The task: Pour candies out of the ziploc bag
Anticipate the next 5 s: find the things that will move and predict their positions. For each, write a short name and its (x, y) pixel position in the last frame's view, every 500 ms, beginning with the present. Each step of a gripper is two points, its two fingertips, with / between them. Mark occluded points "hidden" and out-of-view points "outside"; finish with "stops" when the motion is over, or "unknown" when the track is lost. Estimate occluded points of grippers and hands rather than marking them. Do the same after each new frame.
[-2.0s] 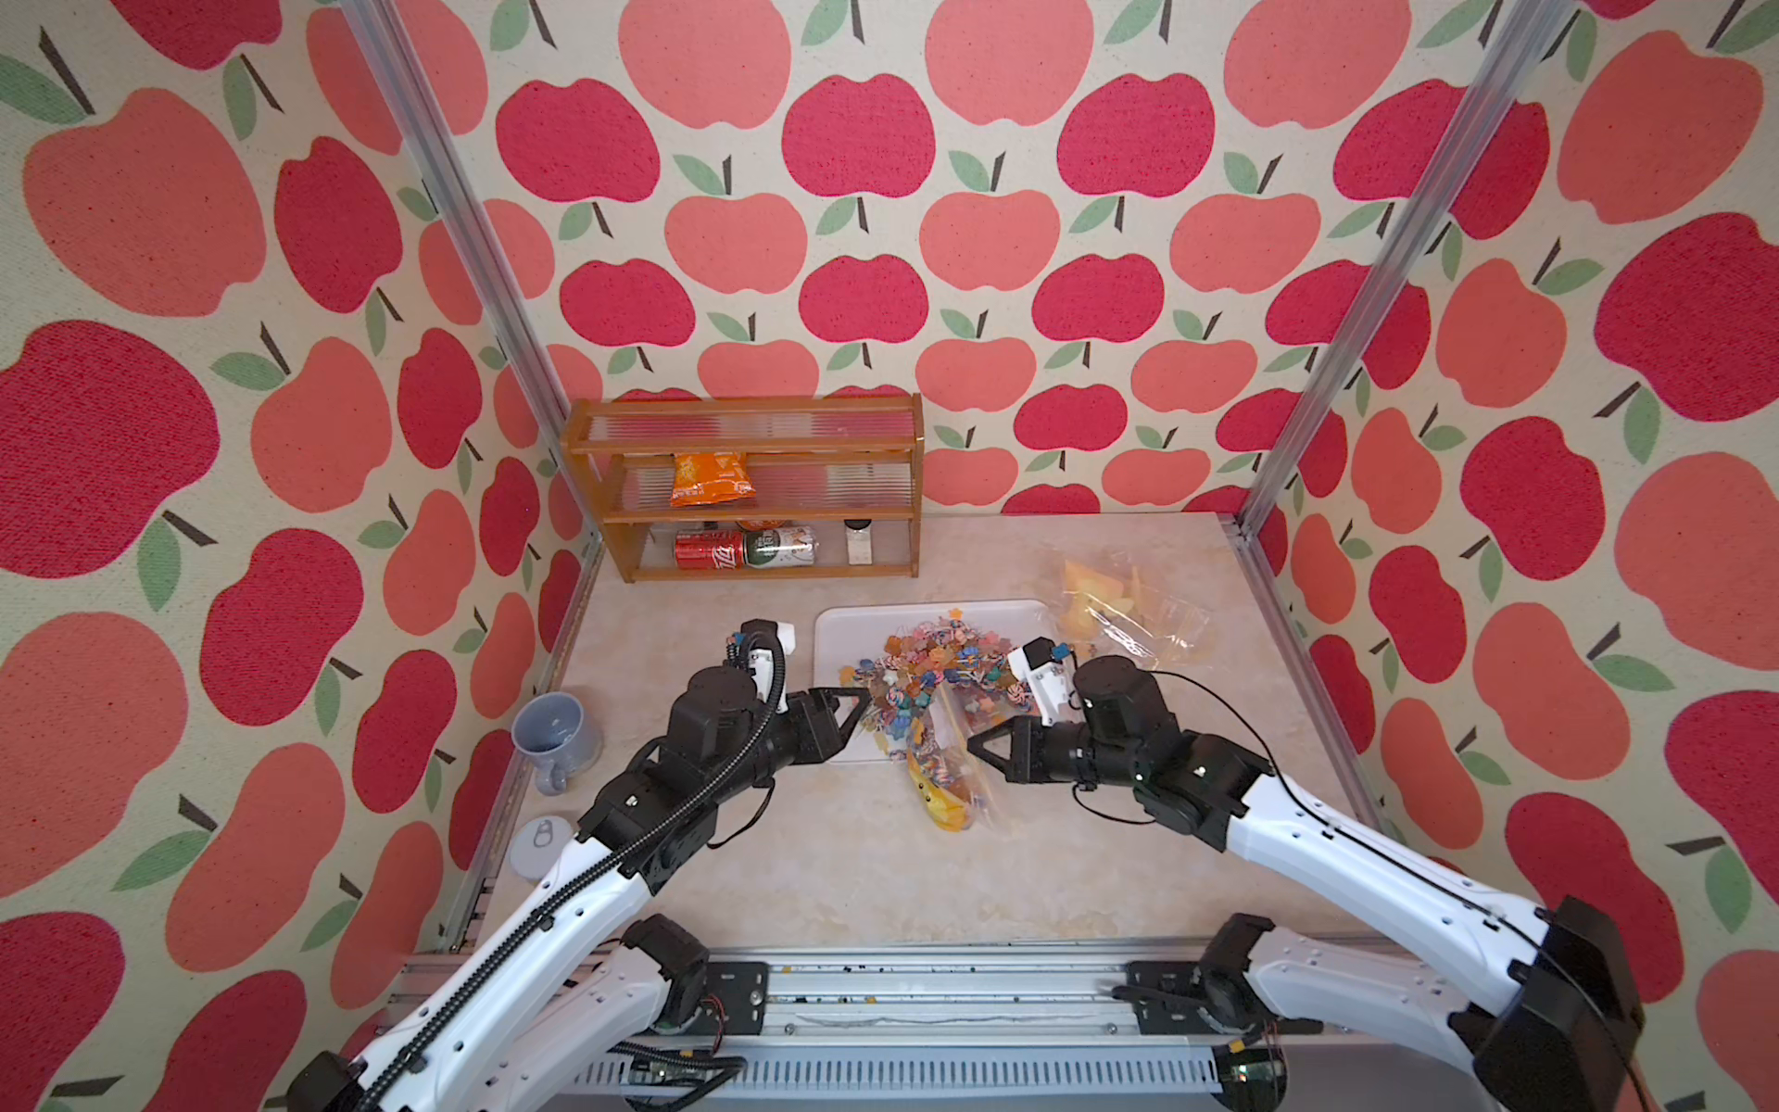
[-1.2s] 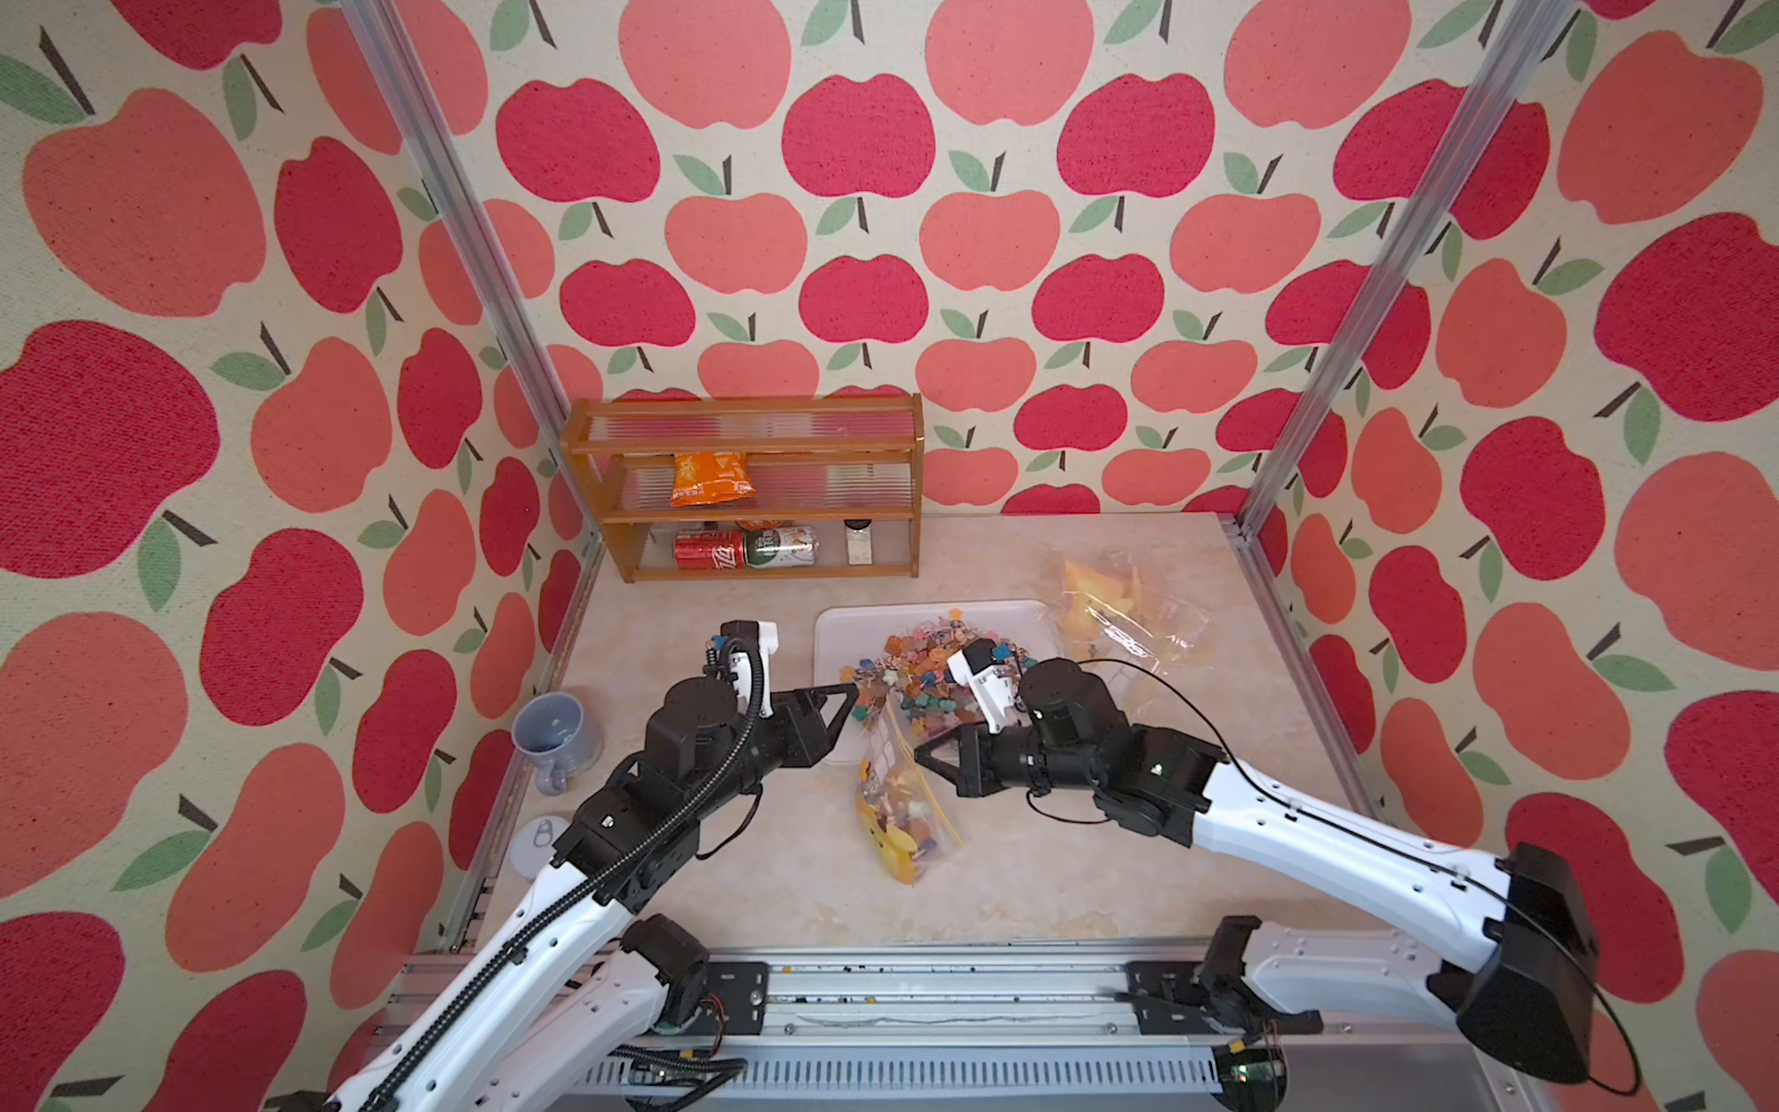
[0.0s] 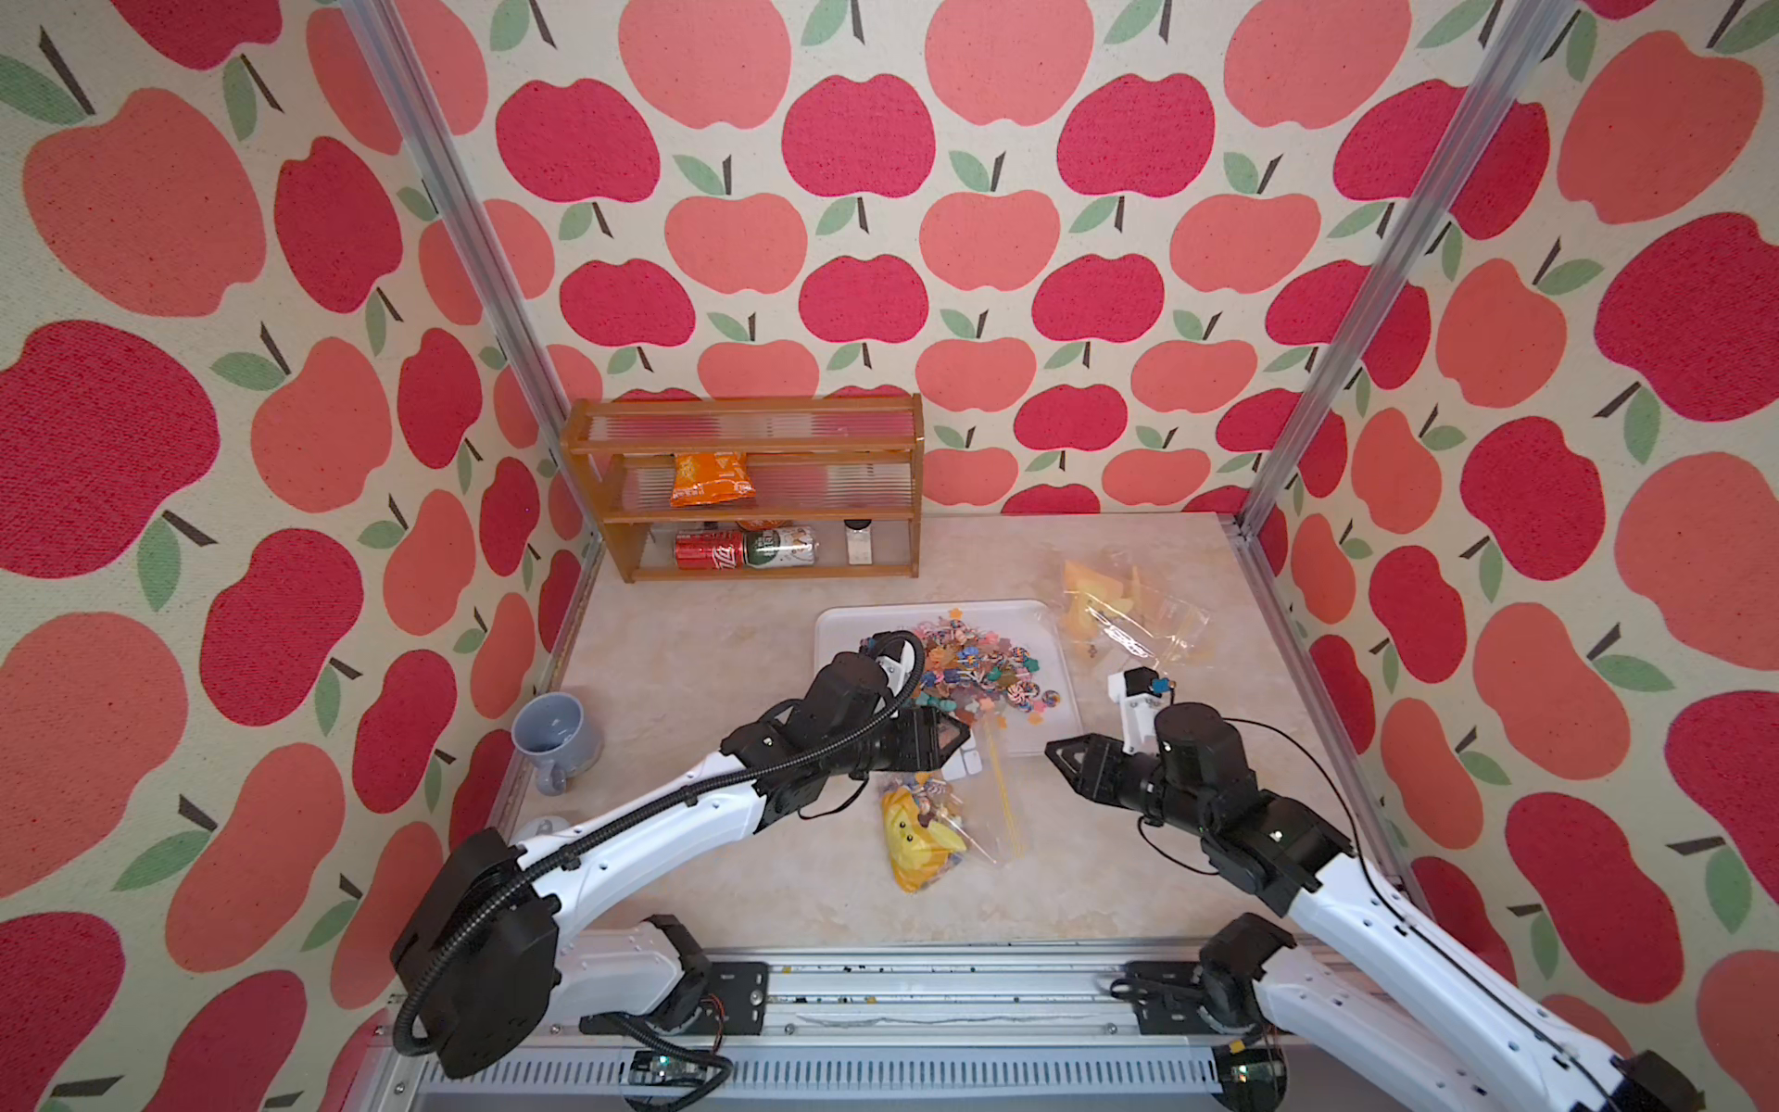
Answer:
robot's left gripper: (930, 734)/(965, 733) (949, 732)/(983, 731) (949, 733)/(982, 732) (948, 734)/(980, 734) (948, 734)/(980, 734) (948, 734)/(980, 733) (954, 743)/(984, 743) (967, 745)/(989, 746) stops
robot's right gripper: (1045, 748)/(1059, 752) (1016, 764)/(1022, 766) (1013, 765)/(1017, 766) (1019, 760)/(1023, 761) (1014, 767)/(1018, 768) (1005, 777)/(1008, 778) (975, 791)/(982, 791) (974, 787)/(981, 787) (977, 789)/(985, 789) (1011, 773)/(1021, 773) (989, 780)/(997, 781)

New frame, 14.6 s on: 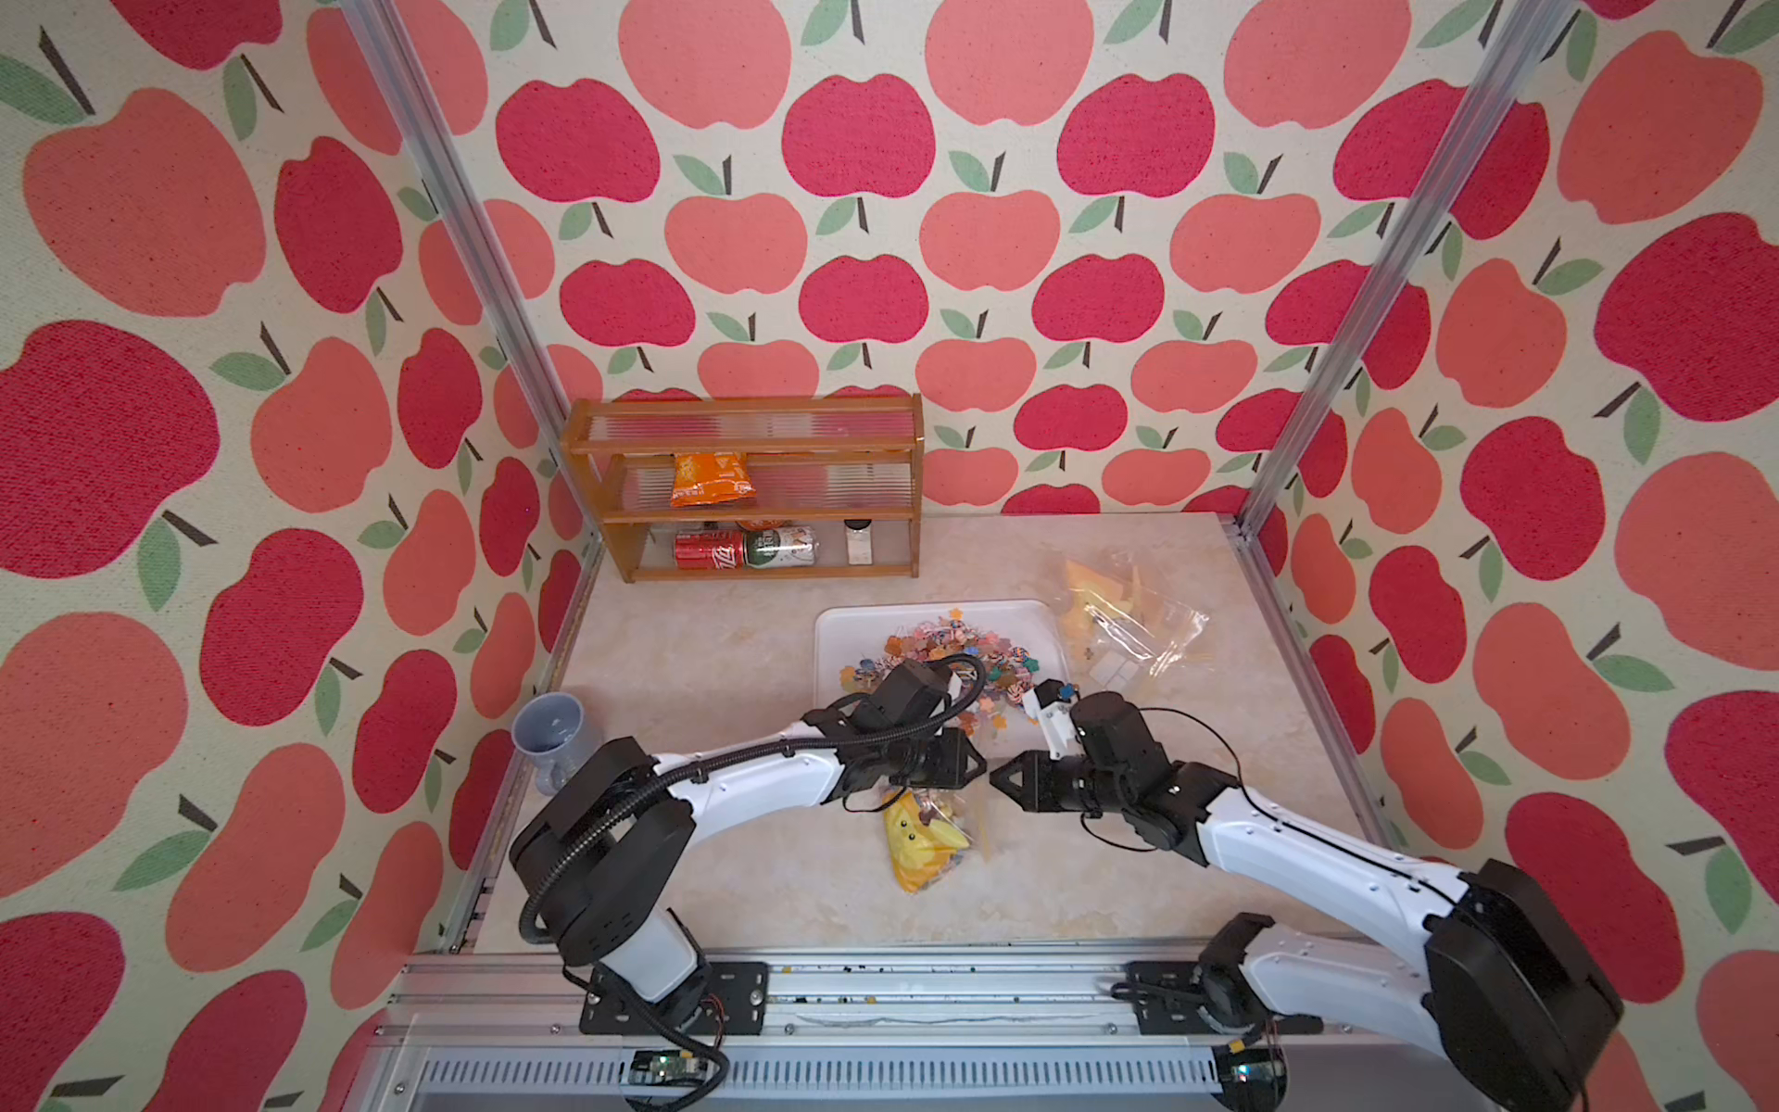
robot's left gripper: (966, 768)/(983, 768) (967, 768)/(982, 768) (971, 766)/(978, 766) (962, 764)/(963, 764) (954, 750)/(955, 750) (973, 728)/(975, 729) (900, 736)/(951, 734) (879, 789)/(929, 775) (887, 809)/(935, 794) (892, 815)/(939, 800) (921, 818)/(941, 811)
robot's right gripper: (989, 775)/(996, 776) (982, 776)/(993, 776) (981, 772)/(981, 772) (999, 770)/(999, 770) (1029, 770)/(1029, 770) (1036, 771)/(1043, 771) (1051, 745)/(1083, 743) (985, 773)/(1021, 765) (969, 775)/(991, 771) (993, 778)/(993, 778) (1020, 782)/(1020, 782)

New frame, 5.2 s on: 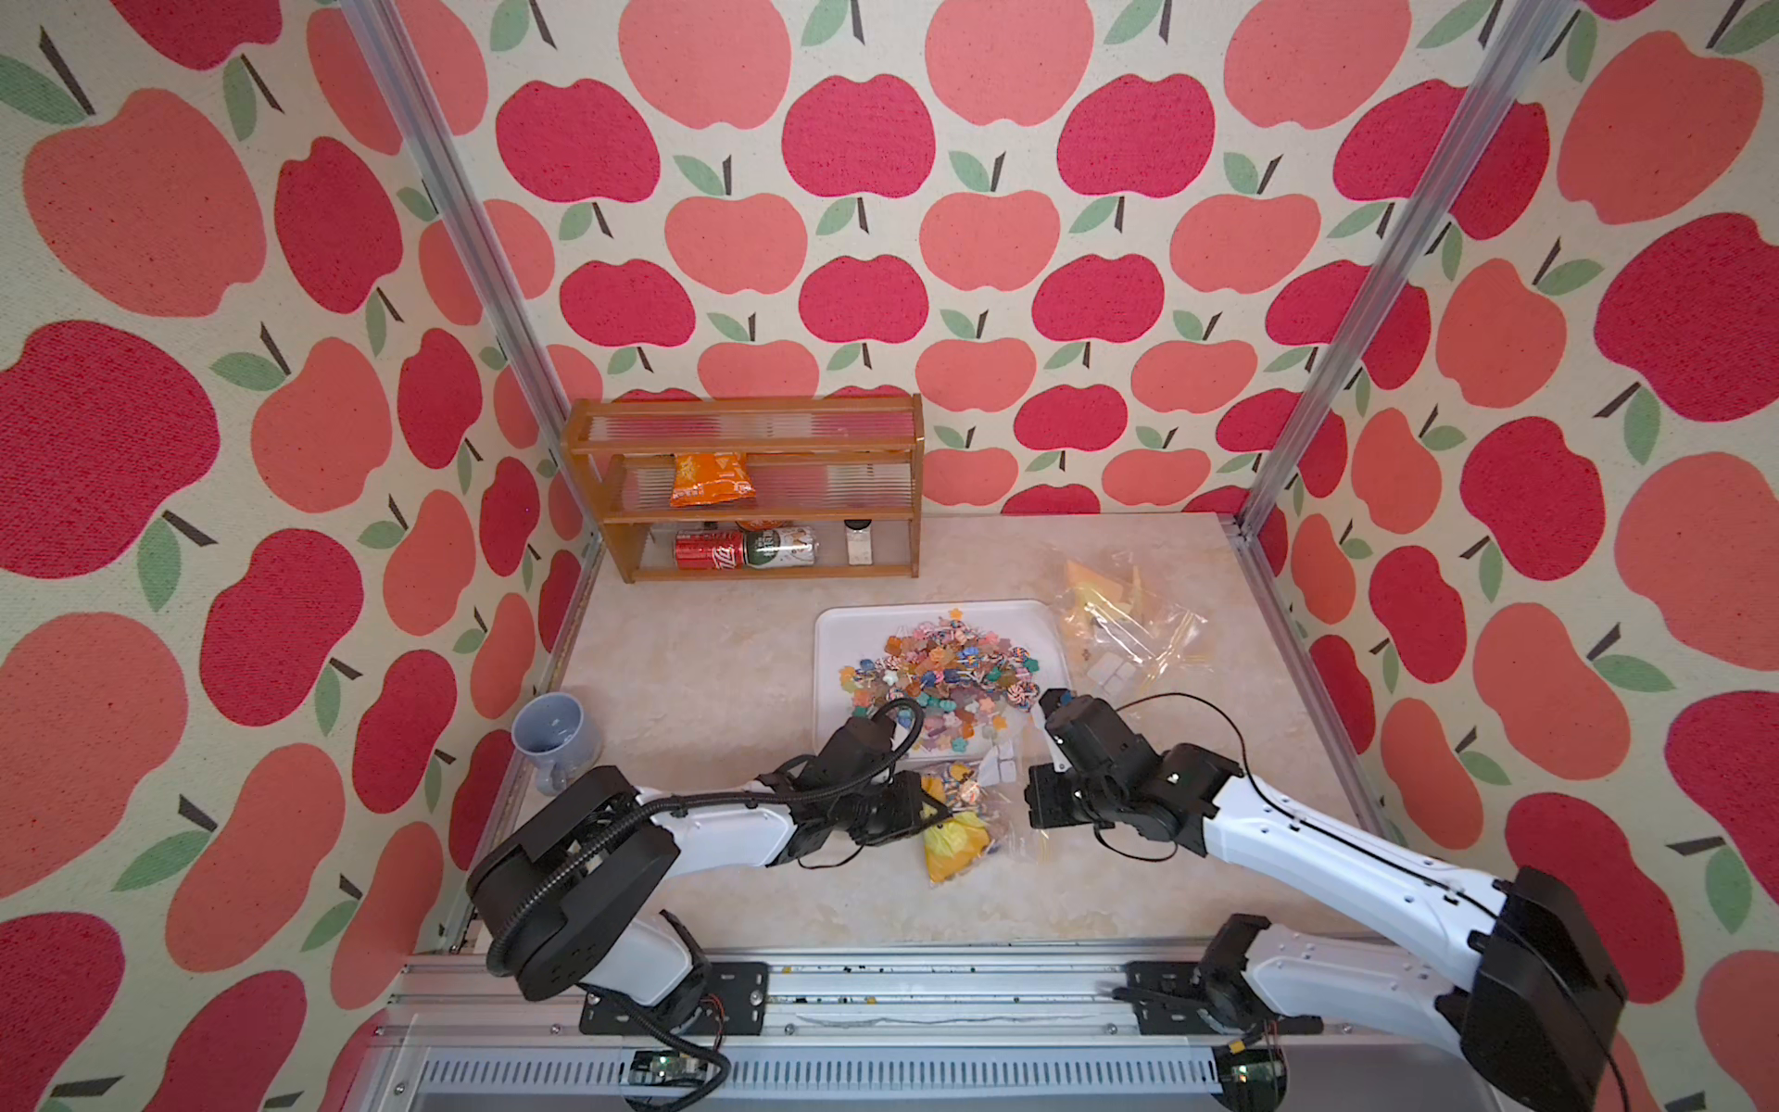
clear ziploc candy bag with yellow print: (970, 806) (963, 794) (949, 772) (935, 749) (931, 713) (931, 682) (928, 672) (927, 667) stops
robot's left gripper: (936, 816)/(940, 814) (932, 806)/(935, 804) (907, 769)/(909, 768) (897, 753)/(900, 751) (887, 700)/(889, 699) (902, 665)/(904, 664) (904, 649)/(907, 648) (904, 636)/(906, 635) (906, 627)/(909, 626) stops
robot's right gripper: (1024, 793)/(1024, 793) (1019, 775)/(1019, 775) (994, 737)/(995, 737) (976, 710)/(976, 710) (976, 669)/(976, 669) (990, 657)/(990, 657) stops

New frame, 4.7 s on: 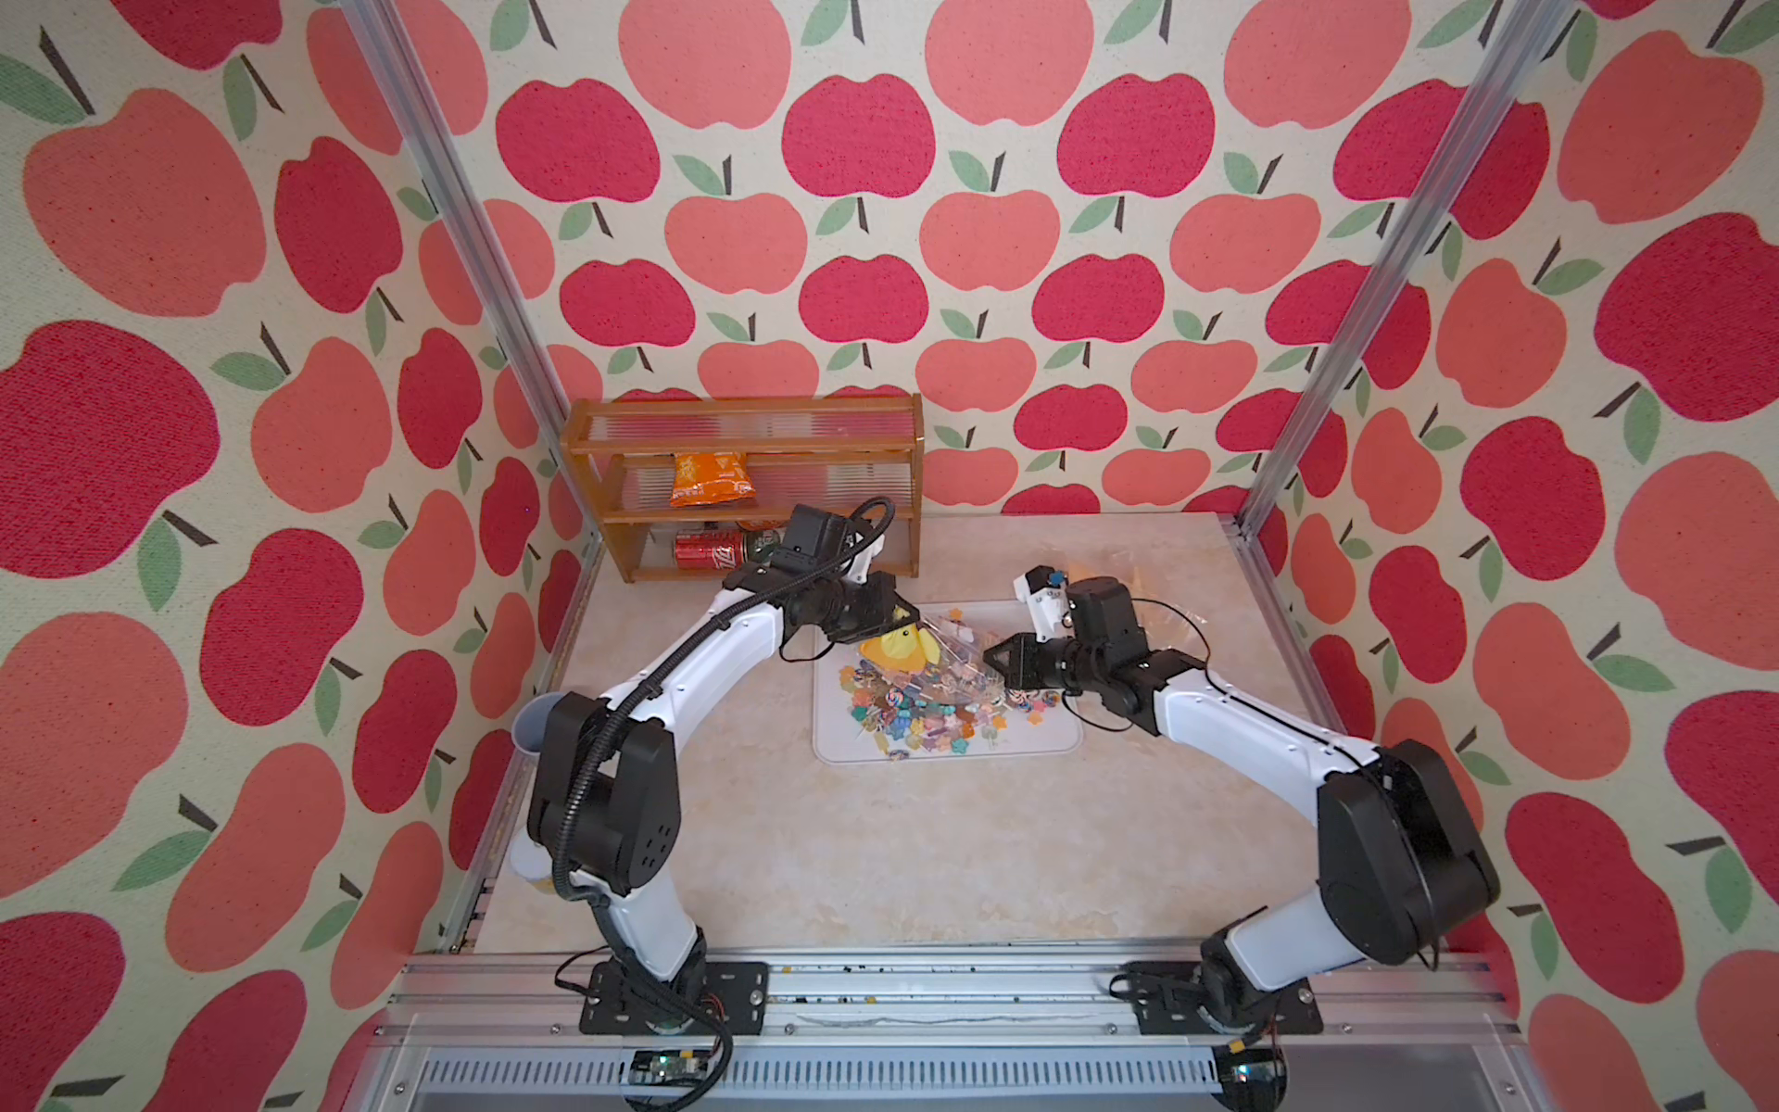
clear ziploc candy bag with yellow print: (931, 659) (928, 656) (928, 653) (924, 650) (915, 645) (903, 641) (896, 639) (892, 639) (888, 637) (884, 634) (873, 629)
robot's left gripper: (909, 616)/(912, 615) (909, 610)/(912, 609) (908, 605)/(911, 604) (902, 603)/(905, 602) (889, 597)/(892, 596) (876, 590)/(879, 589) (871, 589)/(874, 587) (868, 593)/(870, 591) (863, 587)/(866, 586) (857, 585)/(859, 584) (847, 582)/(849, 581)
robot's right gripper: (988, 654)/(988, 654) (986, 652)/(986, 652) (984, 650)/(984, 650) (979, 647)/(979, 647) (970, 640)/(971, 640) (955, 637)/(955, 637) (949, 638)/(949, 638) (944, 641)/(945, 641) (938, 639)/(938, 639) stops

